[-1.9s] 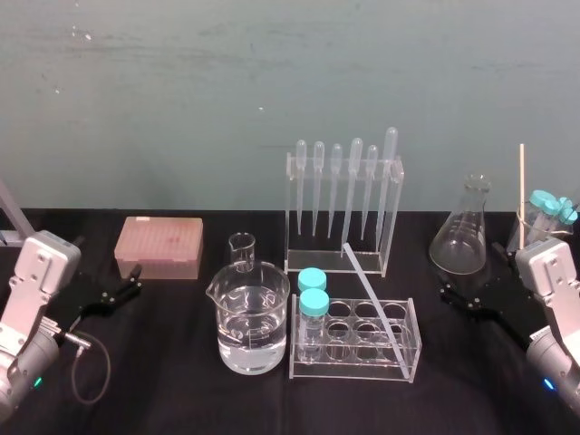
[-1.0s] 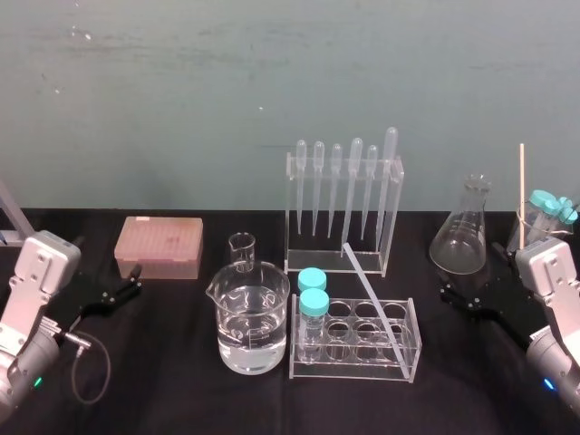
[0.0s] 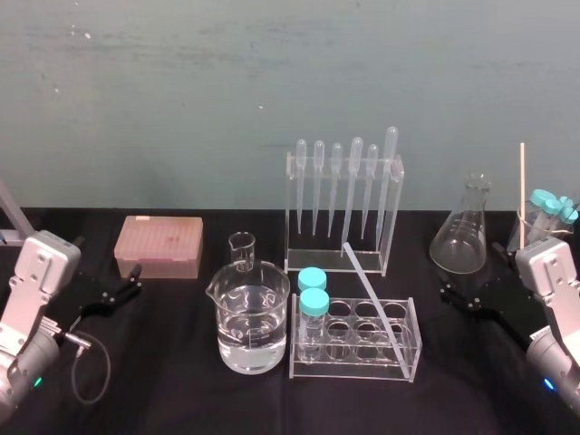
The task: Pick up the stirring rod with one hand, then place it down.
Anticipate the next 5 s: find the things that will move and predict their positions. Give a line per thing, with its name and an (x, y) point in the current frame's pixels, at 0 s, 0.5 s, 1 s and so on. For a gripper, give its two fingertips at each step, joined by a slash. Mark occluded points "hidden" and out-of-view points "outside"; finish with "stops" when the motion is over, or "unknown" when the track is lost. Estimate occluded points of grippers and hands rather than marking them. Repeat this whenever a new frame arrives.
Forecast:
translucent white stirring rod: (377, 311) (377, 311) (377, 311) (377, 311) (377, 311) (377, 311) (377, 311) (378, 309) (378, 295) (383, 251) (401, 216)
robot's right gripper: (440, 272)/(490, 246) (444, 249)/(496, 224) (378, 232)/(426, 195) (327, 265)/(362, 232) (328, 277)/(361, 252) (328, 277)/(360, 252) (333, 272)/(353, 256) (343, 267)/(348, 262) (346, 263)/(349, 260) (359, 195)/(362, 193) (391, 167)/(394, 165)

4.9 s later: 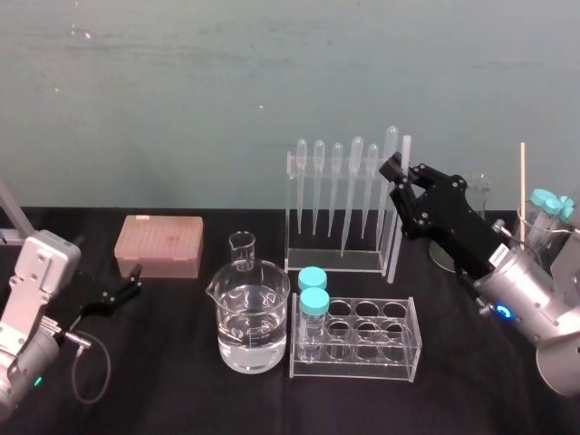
translucent white stirring rod: (399, 209) (411, 244) (410, 242) (410, 242) (410, 242) (410, 242) (410, 242) (410, 242) (410, 242) (411, 241) (398, 261)
robot's right gripper: (385, 160)/(389, 157) (397, 197)/(400, 194) (395, 196)/(398, 193) (395, 195)/(398, 192) (395, 195)/(398, 192) (395, 195)/(398, 192) (395, 195)/(398, 192) (395, 195)/(398, 192) (395, 195)/(398, 192) (397, 193)/(400, 190) (379, 215)/(382, 212)

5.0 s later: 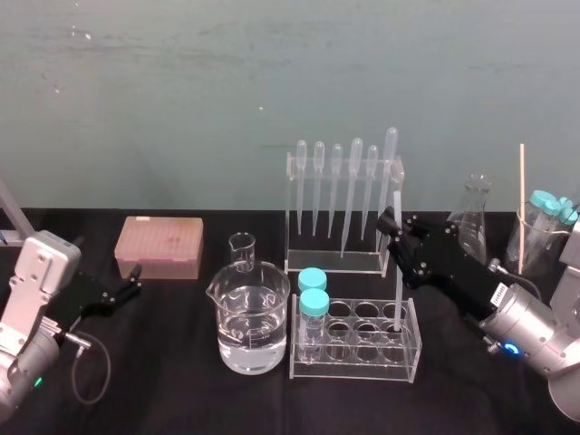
translucent white stirring rod: (398, 261) (392, 277) (386, 292) (380, 305) (379, 307) stops
robot's right gripper: (379, 215)/(382, 212) (359, 241)/(361, 238) (346, 263)/(349, 259) (346, 262)/(350, 257) (336, 268)/(353, 247) (342, 250)/(370, 216) (405, 188)/(446, 168) (416, 256)/(456, 245) (416, 252)/(455, 241) stops

